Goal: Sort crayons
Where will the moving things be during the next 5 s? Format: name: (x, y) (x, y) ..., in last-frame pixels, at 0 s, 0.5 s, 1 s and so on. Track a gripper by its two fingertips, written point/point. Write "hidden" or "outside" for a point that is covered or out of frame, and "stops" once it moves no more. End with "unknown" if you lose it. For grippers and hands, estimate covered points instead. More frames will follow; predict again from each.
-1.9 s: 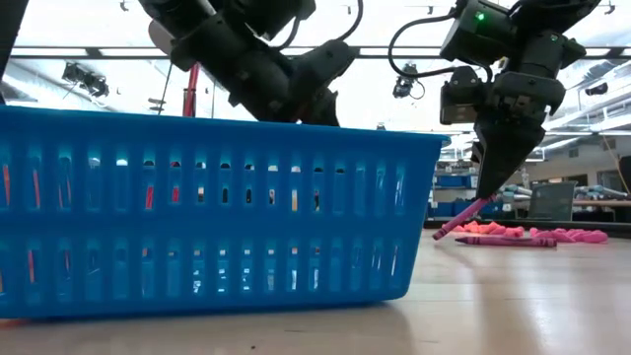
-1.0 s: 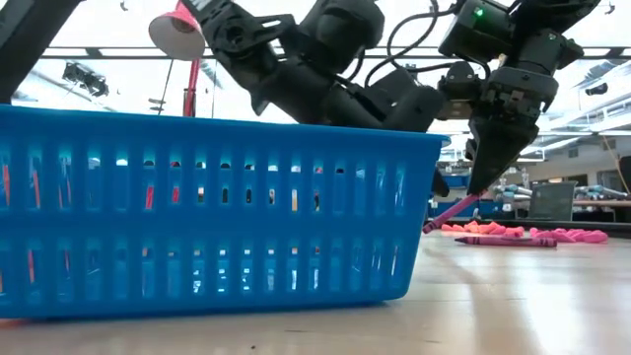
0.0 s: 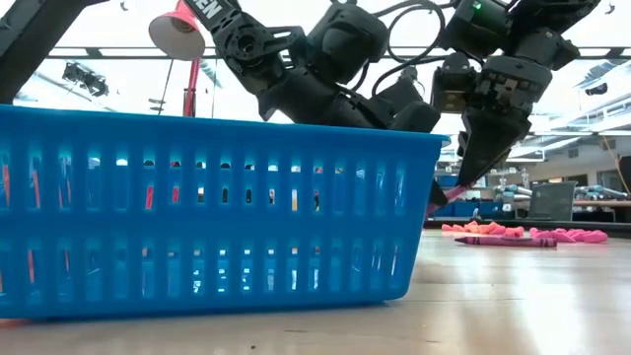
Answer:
pink crayon: (443, 199) (430, 195) (431, 194) (397, 168) (307, 98) (191, 38) (3, 27) (7, 78) hidden hidden hidden
robot's left gripper: (433, 201)/(445, 200) (431, 206)/(439, 206) (435, 209)/(439, 208) (408, 201)/(412, 199) (322, 107)/(328, 101) (149, 29)/(158, 19) outside outside outside outside outside
robot's right gripper: (460, 185)/(459, 187) (451, 179)/(451, 182) (454, 174)/(452, 178) (442, 124)/(440, 138) (434, 121)/(435, 133) (424, 114)/(424, 126) (422, 114)/(421, 125) (421, 114)/(421, 125) (417, 109)/(417, 120) stops

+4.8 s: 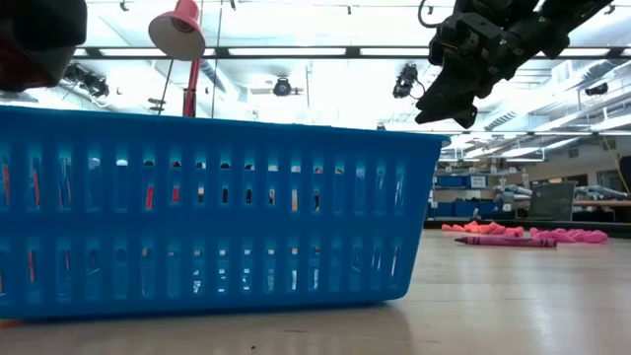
magenta crayon: (506, 241) (506, 241) (506, 241) (506, 241) (506, 241) (506, 241) (506, 241) (504, 241) (492, 222) (458, 162) (433, 76)
robot's left gripper: outside outside/(1, 16) (251, 117)/(268, 99) (292, 132)/(309, 120) (348, 91)/(359, 77) (345, 94)/(355, 81) (342, 94)/(352, 79) (334, 117)/(344, 107) (344, 164)/(356, 158) (365, 149)/(374, 140) (360, 113)/(370, 98)
robot's right gripper: (416, 108)/(416, 120) (417, 108)/(416, 119) (454, 134)/(451, 145) (505, 168)/(496, 175) (528, 181)/(518, 188) (532, 221)/(521, 221) (559, 257)/(547, 255) (551, 256)/(549, 256) (539, 234)/(537, 234) (492, 170)/(490, 171) (480, 90)/(478, 92)

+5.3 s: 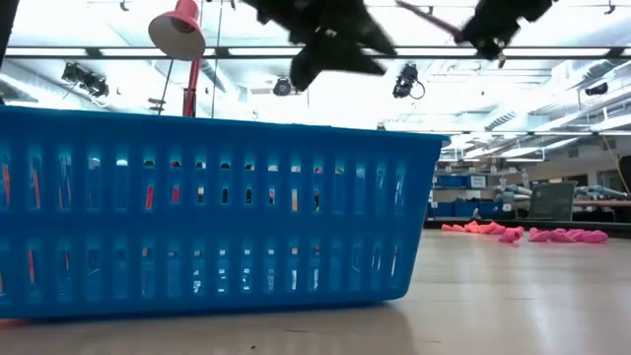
magenta crayon: (434, 21) hidden hidden hidden hidden hidden hidden (279, 17) (127, 24) (5, 31) hidden
robot's left gripper: (384, 71)/(395, 54) outside outside outside outside outside (398, 7)/(401, 3) (329, 27)/(333, 20) (75, 7)/outside outside outside
robot's right gripper: (460, 38)/(458, 40) outside outside outside outside outside outside/(411, 17) (429, 33)/(429, 50) (417, 51)/(417, 67) (406, 37)/(405, 54) (406, 39)/(405, 56)

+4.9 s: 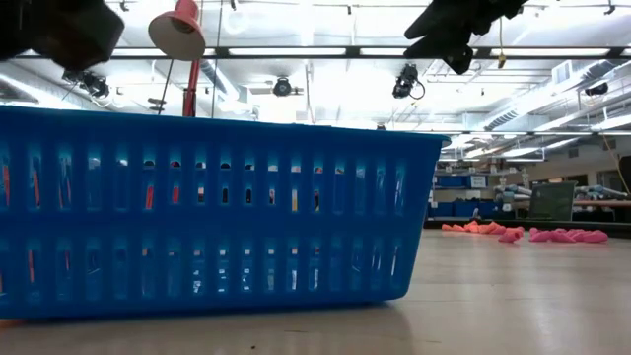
robot's left gripper: outside outside outside (11, 68)/(36, 49) (231, 131)/(248, 120) (286, 185)/(292, 183) (298, 203)/(297, 205) (307, 208)/(304, 210) (319, 215)/(316, 216) (318, 215)/(313, 216) (310, 225)/(303, 226)
robot's right gripper: (405, 39)/(405, 56) (406, 38)/(405, 55) (405, 37)/(404, 54) (401, 32)/(400, 48) (400, 34)/(400, 50) (400, 34)/(399, 50) (398, 37)/(398, 53) (393, 42)/(392, 59) (393, 37)/(392, 54) stops

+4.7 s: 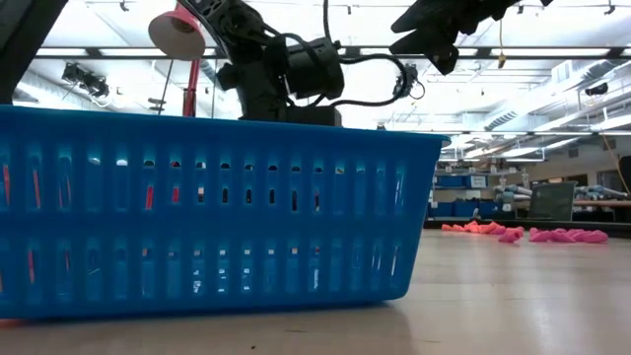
robot's left gripper: (306, 224)/(298, 225) (310, 225)/(302, 226) (302, 235)/(295, 236) (299, 240)/(294, 242) (295, 240)/(295, 240) (312, 210)/(313, 209) (229, 62)/(231, 59) outside outside outside outside
robot's right gripper: (392, 33)/(390, 51) (391, 34)/(390, 52) (391, 34)/(390, 52) (389, 32)/(388, 49) (388, 33)/(387, 50) (397, 29)/(400, 41) (406, 37)/(410, 47) (394, 34)/(398, 44) (390, 27)/(392, 39) stops

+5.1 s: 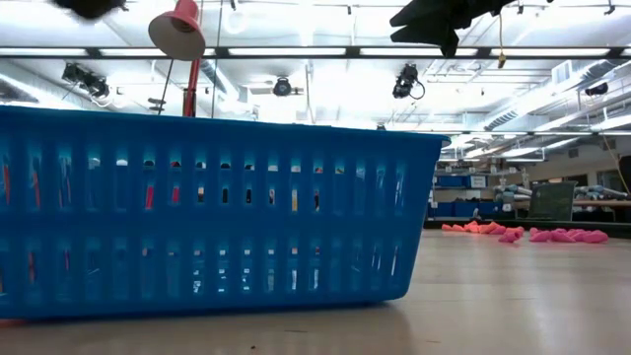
robot's left gripper: outside (158, 81)/(173, 63) (260, 172)/(267, 166) (302, 192)/(300, 192) (300, 214)/(294, 213) (289, 233)/(282, 235) (302, 227)/(298, 228) (308, 219)/(305, 221) (315, 232)/(312, 234) (302, 251)/(300, 253) (305, 238)/(305, 239)
robot's right gripper: (390, 26)/(391, 39) (390, 38)/(390, 50) (390, 59)/(392, 69) (388, 59)/(388, 70) (387, 53)/(387, 65) (386, 54)/(386, 66) (386, 54)/(387, 66) (386, 53)/(387, 66) (386, 51)/(387, 65) (385, 51)/(387, 64) (391, 47)/(393, 61)

